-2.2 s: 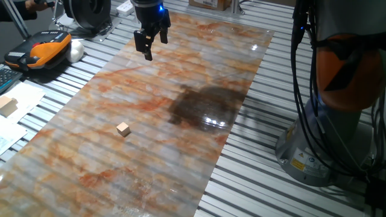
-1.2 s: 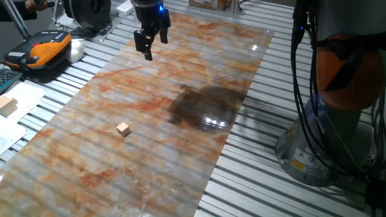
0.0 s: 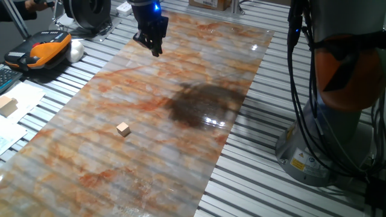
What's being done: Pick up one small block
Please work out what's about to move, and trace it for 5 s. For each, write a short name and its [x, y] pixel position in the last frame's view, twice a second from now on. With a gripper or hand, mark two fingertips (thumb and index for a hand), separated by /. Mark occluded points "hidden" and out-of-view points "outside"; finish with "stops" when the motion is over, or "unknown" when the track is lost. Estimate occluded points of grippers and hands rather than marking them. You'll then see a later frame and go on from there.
human hand: [41, 4]/[48, 6] [41, 5]/[47, 6] [40, 5]/[47, 7] [39, 5]/[45, 7] [35, 6]/[41, 8] [32, 7]/[38, 9] [29, 8]/[35, 11] [27, 10]/[33, 13] [26, 11]/[32, 14] [25, 13]/[31, 16] [24, 13]/[30, 17]
gripper: [156, 55]/[159, 53] [157, 54]/[157, 54] [156, 55]/[156, 55] [152, 57]/[152, 57] [143, 58]/[143, 58] [137, 62]/[137, 62] [131, 67]/[131, 67] [126, 71]/[126, 71] [121, 74]/[121, 74] [119, 81]/[119, 81] [115, 84]/[115, 84]

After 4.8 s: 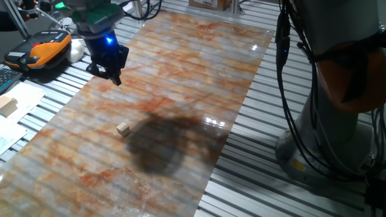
human hand: [25, 13]/[30, 17] [24, 13]/[29, 17] [24, 13]/[29, 17] [24, 14]/[29, 17] [24, 15]/[29, 19] [24, 16]/[29, 20] [25, 19]/[30, 22] [25, 20]/[31, 24] stops
gripper: [117, 83]/[117, 83] [114, 85]/[114, 85] [113, 87]/[115, 85] [112, 88]/[116, 85] [109, 92]/[118, 85] [107, 97]/[119, 87] [108, 100]/[120, 90] [109, 103]/[121, 93] [110, 104]/[122, 95] [114, 104]/[120, 100] [117, 103]/[117, 103]

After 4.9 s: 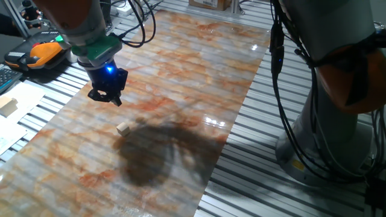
human hand: [27, 22]/[32, 25] [25, 21]/[31, 25] [24, 20]/[30, 24] [23, 8]/[29, 10] [21, 3]/[25, 5] [17, 5]/[19, 11] stops
gripper: [117, 103]/[117, 103] [117, 104]/[117, 104] [117, 104]/[117, 104] [117, 104]/[117, 104] [117, 104]/[117, 104] [117, 104]/[117, 104] [117, 104]/[117, 104] [117, 104]/[117, 104] [116, 105]/[116, 105] [112, 108]/[118, 103] [110, 112]/[117, 106]

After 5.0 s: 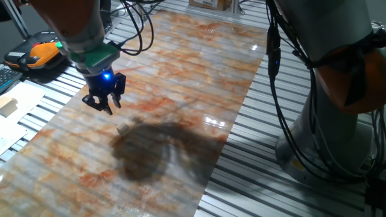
human hand: [18, 7]/[22, 13] [20, 6]/[24, 11] [22, 6]/[27, 9] [23, 5]/[29, 8] [25, 7]/[31, 10] [26, 8]/[32, 12] [26, 10]/[32, 13] stops
gripper: [110, 112]/[117, 106] [109, 113]/[116, 108] [110, 116]/[117, 111] [109, 121]/[121, 112] [111, 124]/[123, 115] [113, 128]/[125, 119] [115, 129]/[127, 120] [116, 131]/[128, 122] stops

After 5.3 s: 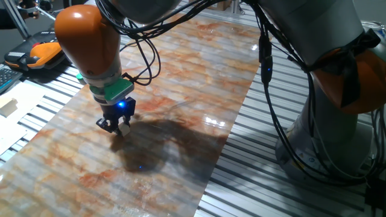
small wooden block: [124, 130] [123, 127] [122, 122] [123, 111] [123, 99] [125, 89] [130, 85] [132, 83] [133, 80] [134, 77] [135, 75]
gripper: [118, 132]/[126, 125] [118, 131]/[125, 125] [118, 124]/[125, 119] [118, 115]/[125, 109] [118, 101]/[125, 96] [121, 91]/[127, 86] [125, 87]/[130, 82] [129, 82]/[134, 77] [129, 80]/[134, 75] [130, 79]/[135, 73] [131, 78]/[136, 72]

